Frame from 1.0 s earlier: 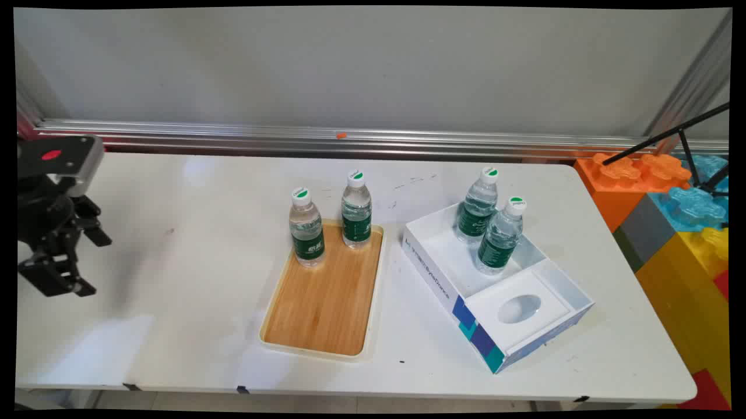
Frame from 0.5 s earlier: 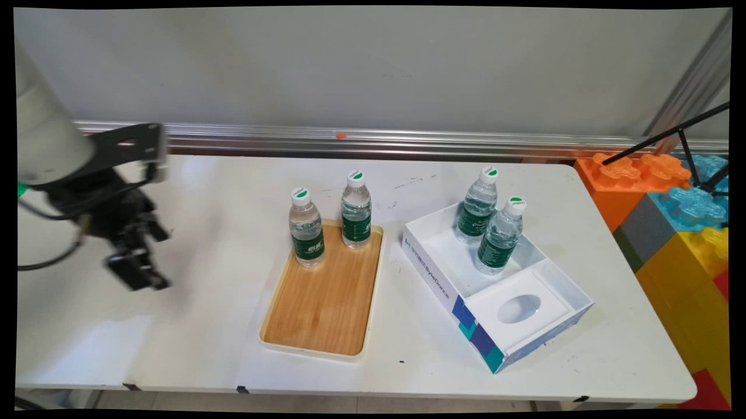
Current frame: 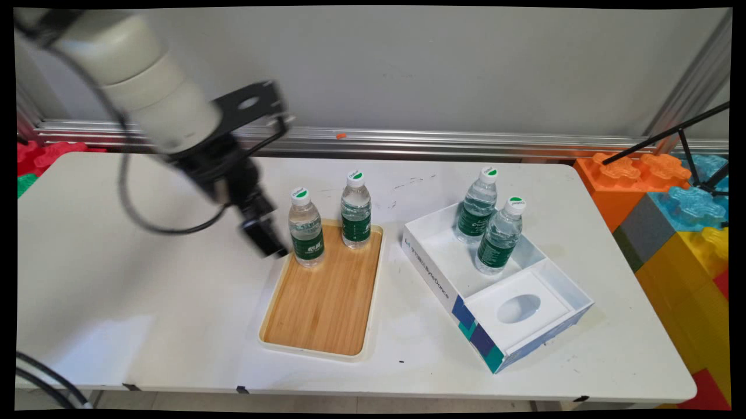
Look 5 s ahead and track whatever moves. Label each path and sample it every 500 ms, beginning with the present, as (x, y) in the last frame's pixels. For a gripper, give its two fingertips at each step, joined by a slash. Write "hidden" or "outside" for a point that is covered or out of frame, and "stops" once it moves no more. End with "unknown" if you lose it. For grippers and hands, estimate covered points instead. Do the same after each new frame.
water bottle with green label: (477, 206) (477, 206) (477, 206) (477, 206) (477, 206) (480, 205) (481, 204) (485, 188) (489, 167) (488, 129) (454, 113)
black robot gripper: (281, 253)/(270, 210) (378, 204)/(363, 174) (438, 192)/(424, 166) (466, 208)/(456, 182) (483, 216)/(472, 191) (489, 222)/(479, 195) (488, 219)/(480, 199) (492, 204)/(484, 184) (498, 183)/(489, 164) (499, 147)/(488, 127) (466, 134)/(458, 110)

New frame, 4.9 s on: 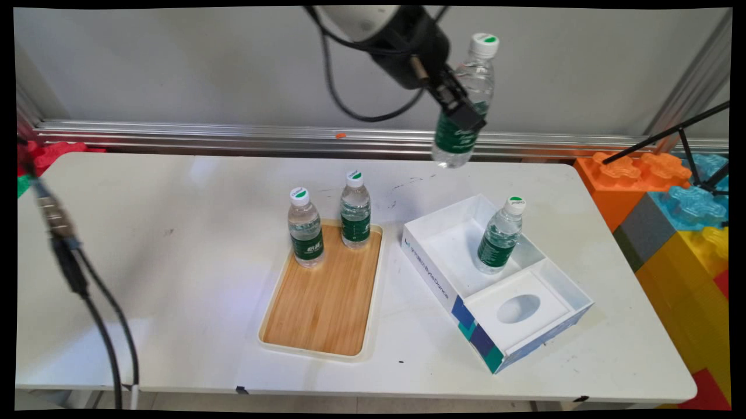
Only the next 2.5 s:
water bottle with green label: (464, 105) (393, 166) (347, 226) (346, 242) (350, 251) (354, 257)
black robot gripper: (477, 126)/(467, 102) (399, 191)/(401, 160) (349, 248)/(354, 219) (349, 264)/(353, 234) (354, 274)/(358, 243) (360, 279)/(362, 249)

